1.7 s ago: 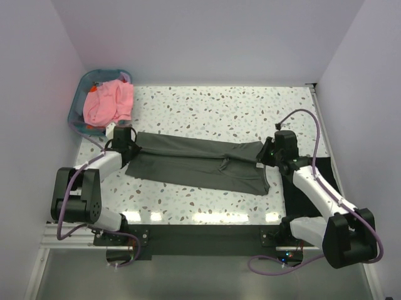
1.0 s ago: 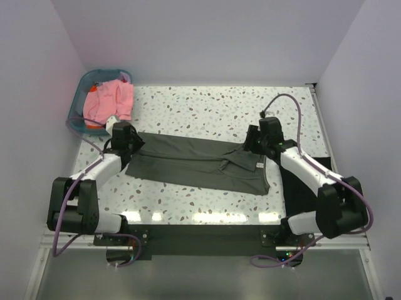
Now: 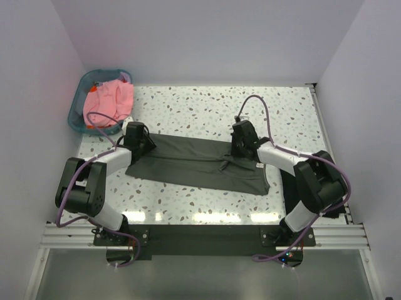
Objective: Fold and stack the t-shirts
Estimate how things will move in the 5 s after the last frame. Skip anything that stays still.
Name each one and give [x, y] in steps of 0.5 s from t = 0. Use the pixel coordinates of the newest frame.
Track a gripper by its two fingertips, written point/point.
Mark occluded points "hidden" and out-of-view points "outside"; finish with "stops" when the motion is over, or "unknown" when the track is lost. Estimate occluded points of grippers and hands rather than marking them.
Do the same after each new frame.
robot's right gripper: [232, 152]/[233, 152] [228, 163]/[232, 163] [235, 151]/[246, 152] [242, 157]/[248, 158] [245, 160]/[245, 160] [248, 169]/[248, 169] [247, 180]/[249, 180] [245, 158]/[250, 159] [235, 165]/[237, 165] [224, 175]/[226, 175] [228, 168]/[236, 168]

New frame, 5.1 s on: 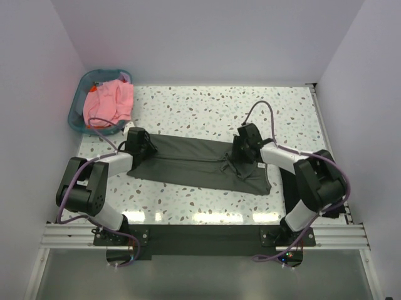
robot's left gripper: [151, 152]/[156, 148] [149, 156]/[154, 152] [144, 160]/[149, 156] [142, 160]/[147, 156] [143, 159]/[148, 154] [143, 158]/[148, 154] [143, 157]/[148, 152] [143, 156]/[148, 152] [144, 155]/[151, 150] [152, 164]/[158, 161] [155, 172]/[160, 171]
robot's right gripper: [231, 159]/[239, 160] [221, 146]/[230, 146] [227, 161]/[235, 160] [229, 164]/[235, 164] [218, 152]/[227, 152] [228, 168]/[242, 167] [226, 156]/[229, 156] [217, 159]/[219, 159] [213, 159]/[222, 159] [221, 142]/[235, 143] [238, 156]/[249, 159]

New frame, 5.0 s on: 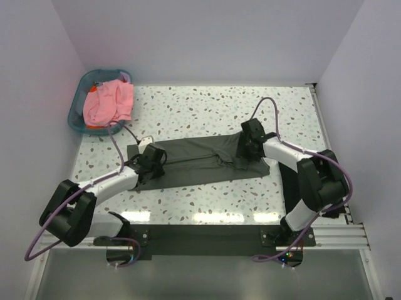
dark grey t-shirt: [199, 161] [200, 150] [209, 149] [214, 150] [214, 150] [217, 150] [218, 151] stops
robot's left gripper: [155, 172]/[160, 170] [165, 172]/[169, 171] [213, 175]/[219, 174] [212, 155]/[219, 156] [202, 170]/[205, 171] [205, 177]/[208, 179] [208, 180]/[211, 181] [209, 176]/[216, 178] [186, 180]/[198, 183] [176, 196]/[186, 197] [179, 197]/[187, 197]
robot's right gripper: [238, 156]/[249, 158] [236, 135]/[246, 136] [224, 109]/[240, 108] [224, 97]/[243, 98] [232, 113]/[246, 115] [227, 109]/[240, 111] [225, 110]/[241, 109] [226, 93]/[245, 93] [217, 166]/[237, 166] [235, 195]/[248, 199] [226, 206]/[236, 211]

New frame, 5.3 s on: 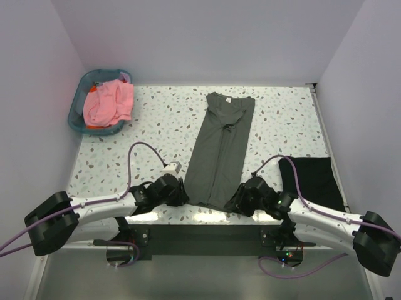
dark grey t-shirt: [219, 152] [219, 156] [220, 149] [221, 141] [221, 136] [221, 134] [221, 134] [221, 134] [221, 134] [218, 134] [209, 147]
robot's left gripper: [183, 198]/[188, 198] [186, 206]/[186, 206] [193, 186]/[193, 186] [200, 152]/[200, 152] [203, 134]/[203, 134] [198, 128]/[206, 126] [193, 126]/[198, 124] [205, 140]/[206, 140] [210, 126]/[212, 125] [205, 129]/[207, 129] [185, 147]/[187, 146]
robot's right gripper: [225, 207]/[231, 211] [232, 211]/[232, 211] [233, 198]/[233, 198] [239, 159]/[239, 159] [241, 142]/[241, 142] [240, 133]/[248, 138] [233, 138]/[240, 140] [232, 147]/[234, 147] [234, 131]/[236, 132] [230, 131]/[235, 132] [215, 149]/[221, 150]

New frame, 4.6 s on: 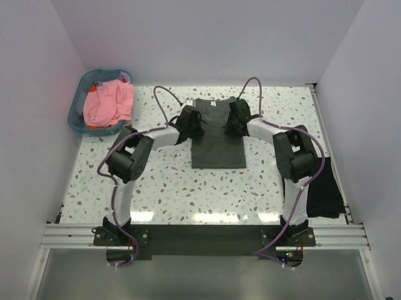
dark grey t-shirt: [217, 134] [206, 151] [204, 154] [203, 152] [201, 154] [199, 156] [198, 157] [200, 158] stops
robot's left gripper: [200, 132]/[202, 131] [182, 150]/[184, 150] [181, 147]/[184, 146] [170, 154]/[174, 153] [157, 173]/[165, 170] [154, 182]/[165, 178] [161, 184]/[167, 181] [173, 192]/[176, 191] [170, 193]/[177, 191] [170, 194]/[176, 192] [174, 194]/[174, 194]
robot's right gripper: [227, 133]/[231, 134] [215, 153]/[220, 154] [212, 154]/[219, 154] [202, 151]/[208, 150] [190, 156]/[197, 153] [195, 148]/[206, 145] [216, 170]/[225, 170] [223, 190]/[233, 190] [223, 195]/[233, 196] [221, 194]/[228, 195] [224, 196]/[224, 196]

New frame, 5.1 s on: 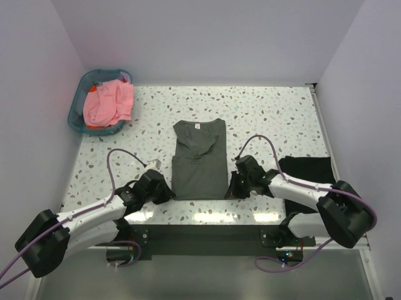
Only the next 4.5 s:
dark grey t-shirt: [200, 161] [202, 164] [202, 149] [202, 141] [202, 138] [202, 136] [202, 136] [202, 136] [204, 134] [207, 133]
robot's left gripper: [174, 195]/[174, 195] [174, 195]/[174, 195] [176, 154]/[176, 154] [179, 126]/[179, 126] [181, 119]/[186, 116] [168, 104]/[172, 101] [185, 118]/[185, 118] [184, 121]/[186, 120] [182, 118]/[186, 116] [176, 110]/[186, 107]
robot's right gripper: [225, 197]/[225, 197] [230, 195]/[230, 195] [226, 152]/[226, 152] [225, 125]/[225, 125] [222, 123]/[225, 124] [225, 112]/[232, 114] [207, 122]/[211, 122] [210, 122]/[213, 122] [217, 118]/[221, 119] [218, 110]/[234, 115]

